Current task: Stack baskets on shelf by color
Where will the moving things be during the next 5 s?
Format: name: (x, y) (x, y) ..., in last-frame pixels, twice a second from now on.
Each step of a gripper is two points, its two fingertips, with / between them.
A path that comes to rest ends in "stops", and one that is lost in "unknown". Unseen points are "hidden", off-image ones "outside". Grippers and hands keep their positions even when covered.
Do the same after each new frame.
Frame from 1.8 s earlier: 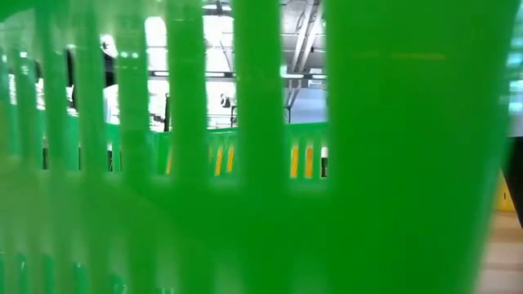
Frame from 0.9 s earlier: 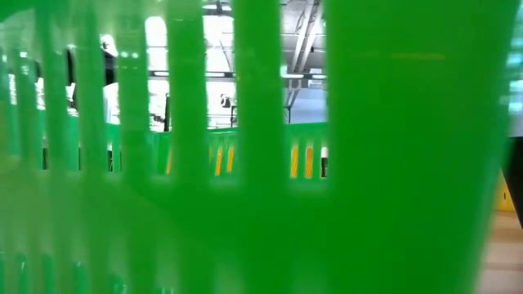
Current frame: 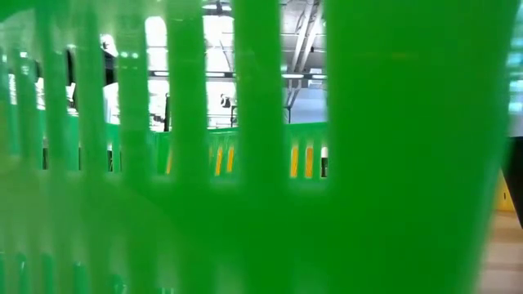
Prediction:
green plastic basket: hidden hidden hidden hidden hidden hidden hidden hidden (293, 10) (289, 36) (285, 70)
right gripper: outside outside outside outside outside outside outside outside (313, 11)/(320, 13) (309, 35)/(316, 37) (304, 65)/(311, 66)

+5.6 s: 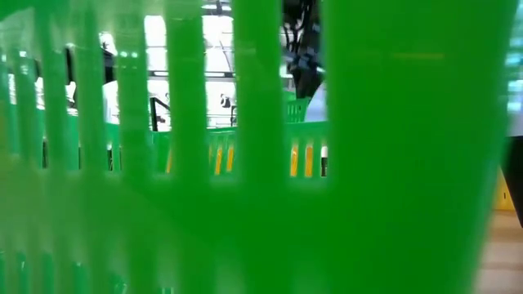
green plastic basket: (279, 109) (259, 116) hidden hidden hidden hidden hidden hidden hidden hidden hidden
left gripper: outside outside outside outside outside outside outside outside outside (51, 113)/(76, 111) (57, 126)/(82, 125)
right gripper: (298, 101)/(306, 101) (281, 116)/(288, 118) (281, 138)/(289, 141) (292, 146)/(310, 147) (294, 144)/(316, 144) (293, 107)/(310, 110) (293, 72)/(303, 78) outside outside outside outside

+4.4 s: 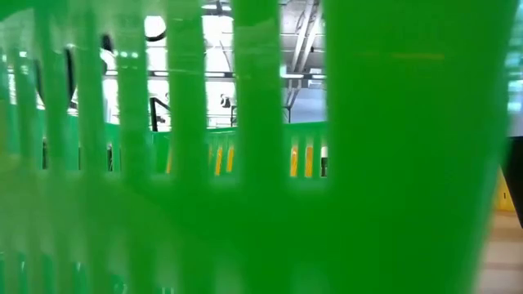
green plastic basket: hidden hidden hidden hidden hidden hidden hidden (114, 124) (137, 75) (187, 56) (263, 60)
left gripper: (51, 110)/(75, 108) (53, 124)/(78, 123) (70, 133)/(101, 133) (79, 141)/(108, 141) (83, 145)/(107, 145) (90, 148)/(106, 148) (96, 142)/(104, 142) (94, 119)/(102, 119) (118, 57)/(127, 57) (172, 32)/(181, 32) (241, 42)/(249, 42)

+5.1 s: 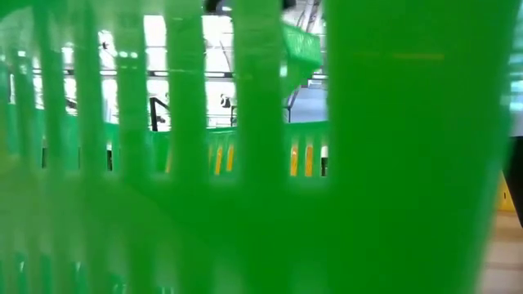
green plastic basket: (279, 60) (280, 90) (296, 93) (299, 114) (295, 126) hidden hidden hidden hidden hidden hidden
left gripper: (255, 45)/(263, 45) (257, 78)/(266, 78) (261, 83)/(270, 83) (263, 106)/(271, 106) (261, 118)/(273, 118) (254, 102)/(272, 102) (245, 73)/(268, 73) (236, 43)/(263, 43) outside outside outside

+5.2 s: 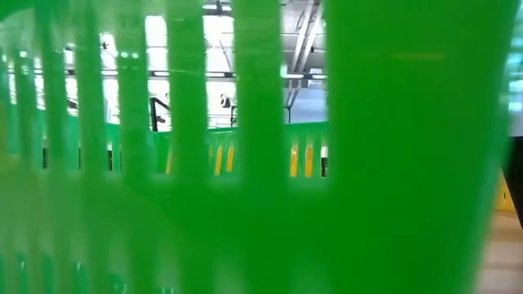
black plastic basket: (83, 157) (83, 157) (83, 157) (83, 157) (83, 157) (83, 157) (110, 137) (144, 113) (178, 88) (189, 65) (198, 47)
left gripper: outside outside outside outside outside (61, 143)/(86, 143) (83, 127)/(102, 127) (109, 108)/(123, 108) (136, 88)/(144, 88) outside outside

